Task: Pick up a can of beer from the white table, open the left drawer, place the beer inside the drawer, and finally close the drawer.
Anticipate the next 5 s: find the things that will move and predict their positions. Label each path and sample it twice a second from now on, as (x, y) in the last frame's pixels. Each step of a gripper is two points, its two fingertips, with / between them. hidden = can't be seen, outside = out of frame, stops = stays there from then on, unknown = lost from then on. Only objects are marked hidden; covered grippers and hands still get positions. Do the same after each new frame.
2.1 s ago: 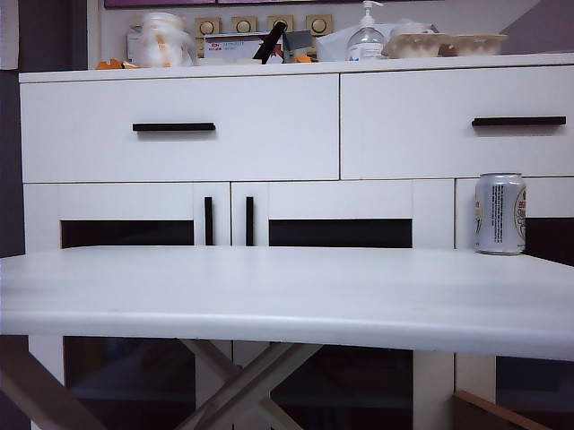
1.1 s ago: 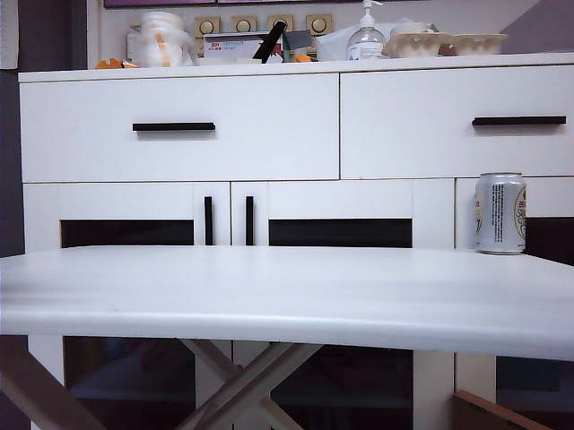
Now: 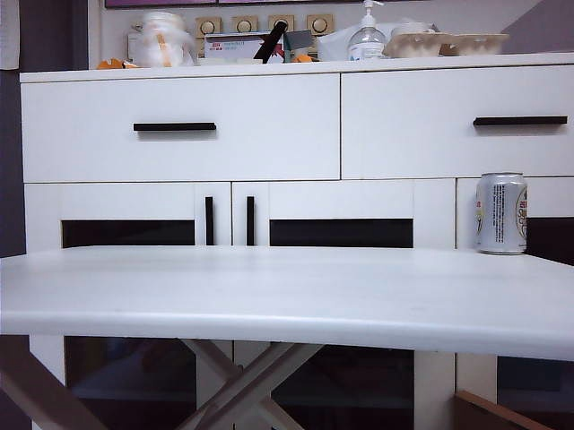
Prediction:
silver beer can: (501, 213) (501, 213) (501, 213) (501, 213) (501, 213) (501, 213) (501, 213) (501, 213) (502, 201) (506, 158) (509, 115)
right gripper: outside outside (491, 61)/(562, 70) (487, 94)/(558, 98) (472, 120)/(542, 123) (468, 140)/(537, 142) (466, 167)/(535, 169) (465, 186)/(533, 188) (470, 192)/(535, 193) (476, 149)/(535, 150) (481, 105)/(535, 107)

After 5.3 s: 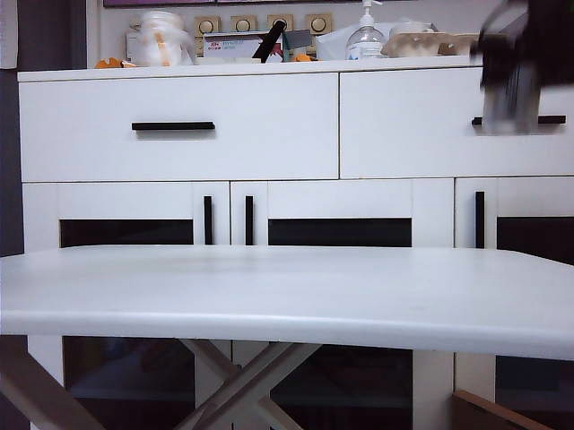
left gripper: outside outside outside outside outside (150, 24)/(150, 29) (141, 34)/(141, 39) (157, 64)/(157, 69) (173, 74)/(175, 115) (180, 95)/(183, 136) (176, 99)/(178, 137)

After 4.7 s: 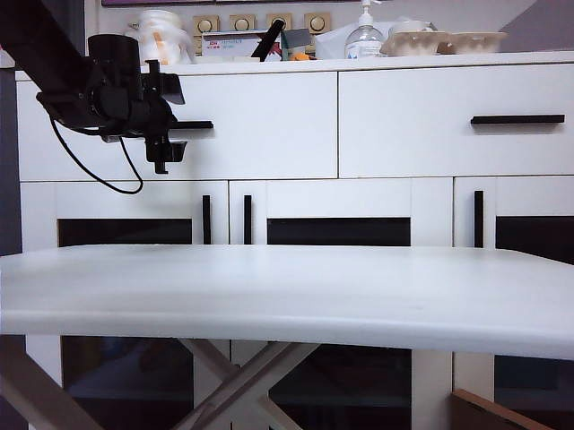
white drawer with black handle: (181, 128) (181, 128) (181, 128) (181, 128) (190, 128) (204, 129) (188, 126) (176, 122) (174, 116) (172, 111) (171, 107)
left gripper: (183, 103)/(186, 142) (174, 101)/(176, 137) (176, 118)/(177, 146) (176, 118)/(176, 146) (188, 122)/(188, 141) (197, 124)/(197, 132) (181, 121)/(181, 128) (168, 116)/(168, 123) (157, 110)/(157, 118) (147, 105)/(147, 113) (137, 100)/(137, 109)

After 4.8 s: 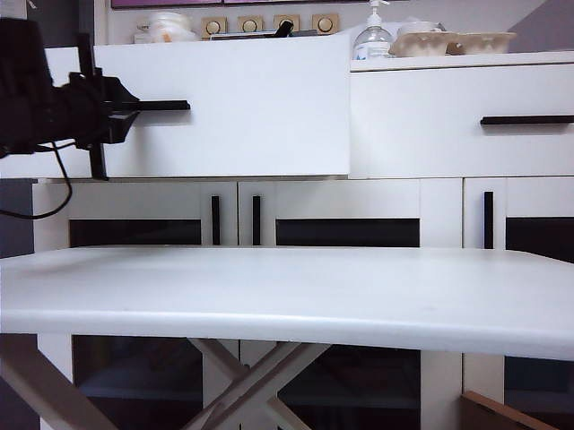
white drawer with black handle: (171, 108) (170, 105) (168, 97) (165, 89) (163, 83) stops
left gripper: (140, 101)/(140, 110) (132, 97)/(132, 107) (114, 88)/(114, 99) (91, 77)/(91, 90) (75, 70)/(75, 84) (71, 30)/(78, 90) (75, 9)/(81, 95) (74, 3)/(68, 90) outside outside outside

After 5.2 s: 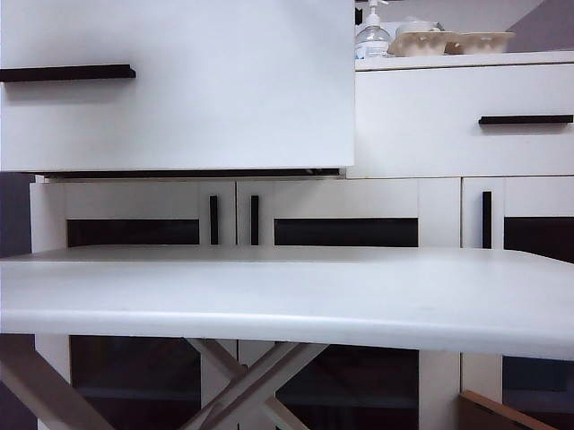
white drawer with black handle: (162, 82) (162, 82) (162, 82) (162, 82) (162, 83) (163, 84) (164, 88) (166, 95) (167, 101) (168, 108) (169, 115)
left gripper: outside outside outside (34, 20)/(39, 20) (31, 18)/(36, 18) (53, 45)/(59, 45) (71, 68)/(77, 68) (91, 72)/(97, 72) (106, 76)/(111, 76) (123, 74)/(128, 74) (138, 81)/(144, 81)

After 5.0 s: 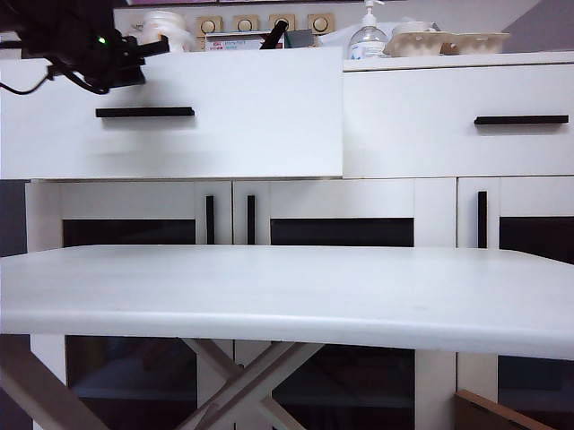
white drawer with black handle: (169, 116) (170, 122) (179, 125) (184, 128) stops
left gripper: (140, 82)/(145, 82) (157, 97)/(163, 97) (169, 100)/(174, 100) (172, 106)/(177, 106) (166, 38)/(171, 38) outside outside outside outside outside outside

